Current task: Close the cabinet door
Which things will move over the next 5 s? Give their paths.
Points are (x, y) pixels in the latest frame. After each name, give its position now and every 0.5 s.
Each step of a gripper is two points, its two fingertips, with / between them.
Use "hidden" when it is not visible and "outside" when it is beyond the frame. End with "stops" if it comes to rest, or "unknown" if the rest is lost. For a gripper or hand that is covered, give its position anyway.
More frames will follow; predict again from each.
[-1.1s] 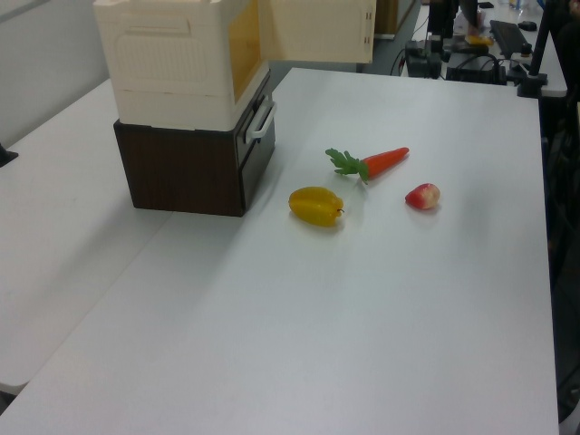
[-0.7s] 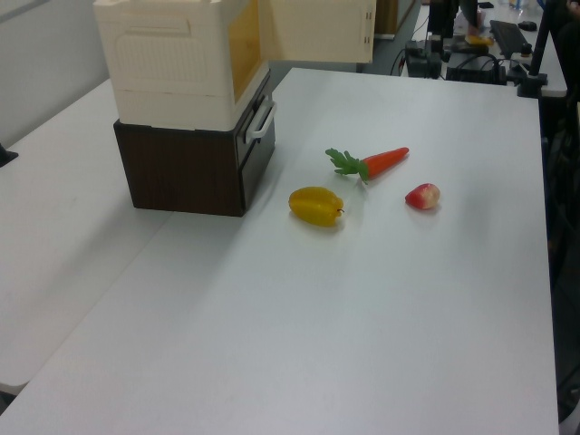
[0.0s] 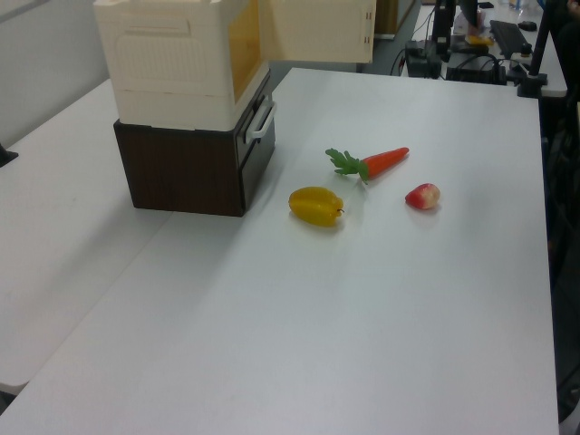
cream cabinet door: (317, 25) (317, 25) (317, 25) (317, 25) (317, 28) (304, 39) (287, 44) (260, 47) (252, 47) stops
gripper: (444, 48)/(441, 55) (437, 52)/(437, 52) (420, 40)/(420, 40) (395, 42)/(395, 42) (357, 50)/(357, 50) (327, 58)/(328, 60) (296, 71)/(296, 73) (263, 78)/(263, 80) (249, 69)/(247, 71) (243, 69)/(241, 71) (243, 67)/(240, 69)

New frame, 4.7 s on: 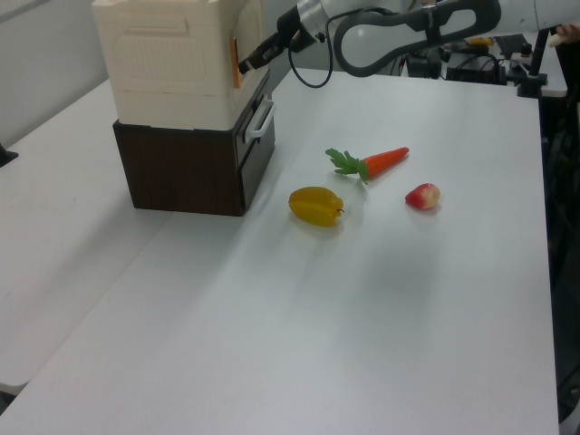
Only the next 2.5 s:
gripper: (241, 68)/(239, 69) (253, 65)/(250, 67) (331, 68)/(330, 69) (415, 48)/(409, 52) (446, 29)/(437, 35) (445, 37)/(437, 43)

